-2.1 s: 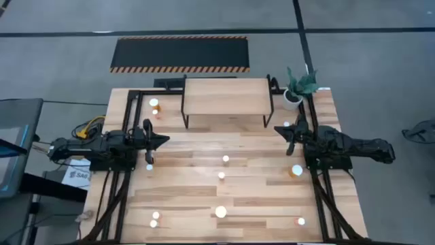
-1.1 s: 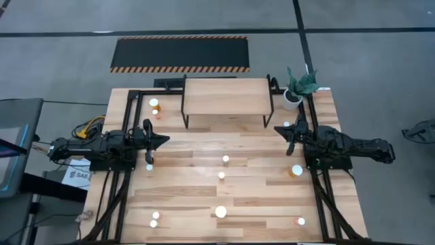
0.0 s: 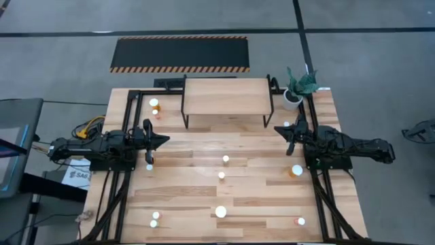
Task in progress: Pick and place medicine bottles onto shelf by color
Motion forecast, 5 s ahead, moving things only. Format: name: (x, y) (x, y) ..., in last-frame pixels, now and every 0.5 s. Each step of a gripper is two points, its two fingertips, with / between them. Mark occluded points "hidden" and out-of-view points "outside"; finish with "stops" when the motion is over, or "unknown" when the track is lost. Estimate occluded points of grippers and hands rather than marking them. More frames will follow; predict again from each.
robot's left gripper: (170, 139)/(170, 139) (170, 139)/(170, 139) (170, 139)/(170, 139) (170, 139)/(170, 139) (170, 139)/(170, 139) (170, 136)/(170, 136) (166, 121)/(166, 121) (178, 116)/(181, 123) (190, 120)/(193, 134) (195, 121)/(197, 135) (194, 119)/(197, 132)
robot's right gripper: (274, 128)/(274, 127) (274, 128)/(274, 127) (274, 128)/(274, 127) (274, 127)/(275, 126) (275, 126)/(275, 125) (279, 120)/(279, 120) (269, 124)/(270, 120) (264, 135)/(267, 125) (281, 165)/(288, 157) (295, 172)/(304, 165) (291, 169)/(302, 159)

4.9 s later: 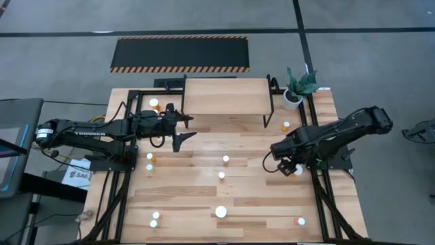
robot's left gripper: (194, 119)/(197, 132) (194, 122)/(197, 135) (194, 136)/(192, 150) (192, 139)/(191, 152) stops
robot's right gripper: (293, 169)/(303, 161) (253, 167)/(260, 155) (231, 192)/(227, 175) (227, 227)/(219, 208) (224, 218)/(218, 200) (224, 221)/(217, 203) (223, 218)/(217, 200) (222, 218)/(217, 203) (222, 218)/(217, 203) (221, 217)/(217, 204) (219, 213)/(216, 202)

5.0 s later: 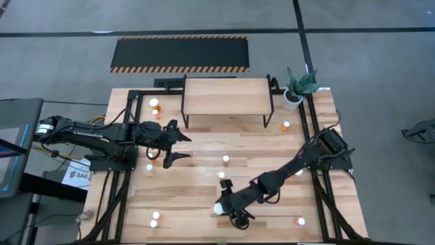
large orange pill bottle with white cap: (220, 208) (222, 162) (246, 96) (256, 79) stops
robot's left gripper: (192, 141)/(190, 155) (192, 133)/(191, 148) (186, 121)/(186, 136) (183, 109)/(188, 122) (182, 108)/(187, 120) (182, 108)/(187, 121) (182, 108)/(187, 121) (183, 109)/(187, 122) (182, 111)/(186, 123) (171, 110)/(179, 118) (151, 95)/(162, 96)
robot's right gripper: (219, 213)/(216, 202) (222, 165)/(221, 153) (244, 97)/(249, 88) (252, 82)/(257, 75) (253, 79)/(258, 73) (252, 81)/(258, 74) (252, 82)/(258, 74) (251, 83)/(258, 74) (251, 75)/(260, 63) (254, 90)/(259, 74) (255, 122)/(253, 106)

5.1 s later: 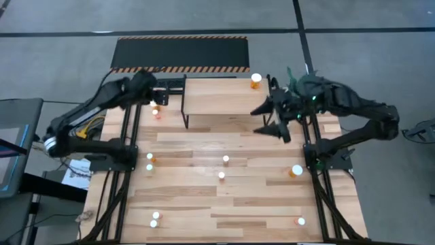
large orange pill bottle with white cap: (156, 105) (156, 105) (156, 105) (156, 105) (156, 105) (156, 105) (156, 105) (156, 97) (167, 82) hidden hidden
robot's left gripper: (151, 94)/(162, 96) (148, 94)/(159, 96) (146, 98)/(160, 99) (148, 102)/(162, 104) (151, 103)/(160, 104) (152, 105)/(160, 107) (152, 105)/(160, 106) (153, 95)/(160, 97) (164, 78)/(172, 81) (192, 92)/(198, 97) (198, 103)/(203, 109)
robot's right gripper: (253, 131)/(250, 114) (254, 153)/(251, 134) (254, 153)/(251, 134) (253, 150)/(252, 131) (253, 150)/(252, 131) (254, 150)/(252, 132) (254, 150)/(252, 132) (253, 148)/(252, 130) (259, 135)/(259, 116) (256, 121)/(259, 103) (255, 119)/(259, 102)

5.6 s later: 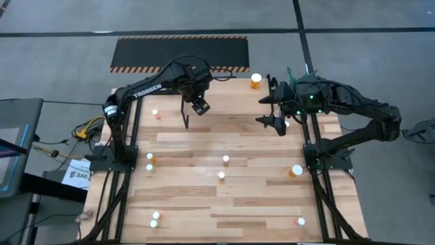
robot's left gripper: (195, 101)/(200, 108) (195, 100)/(200, 107) (197, 94)/(205, 104) (185, 82)/(192, 93) (166, 91)/(172, 103) (163, 96)/(169, 108) (164, 93)/(170, 106) (164, 95)/(170, 107) stops
robot's right gripper: (255, 119)/(259, 102) (255, 119)/(259, 102) (255, 119)/(259, 102) (239, 125)/(242, 107) (208, 103)/(214, 88) (197, 101)/(204, 88) (196, 104)/(201, 91) (195, 104)/(200, 90) (195, 104)/(200, 92) (197, 104)/(201, 93) (197, 102)/(201, 92)

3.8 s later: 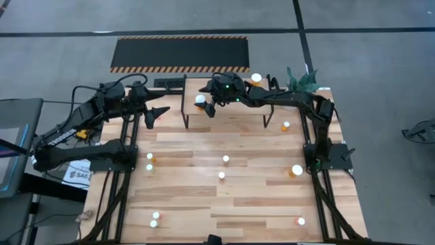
large orange pill bottle with white cap: (201, 102) (201, 102) (201, 102) (202, 101) (201, 102) (202, 101) (204, 100) (216, 94) (242, 92) (255, 93) (255, 92)
robot's right gripper: (195, 104)/(200, 91) (196, 105)/(201, 94) (197, 103)/(201, 94) (200, 99)/(204, 90) (198, 103)/(202, 92) (199, 102)/(203, 92) (199, 101)/(202, 93) (205, 97)/(209, 90) (244, 91)/(249, 84) (251, 92)/(257, 86) (252, 91)/(259, 86)

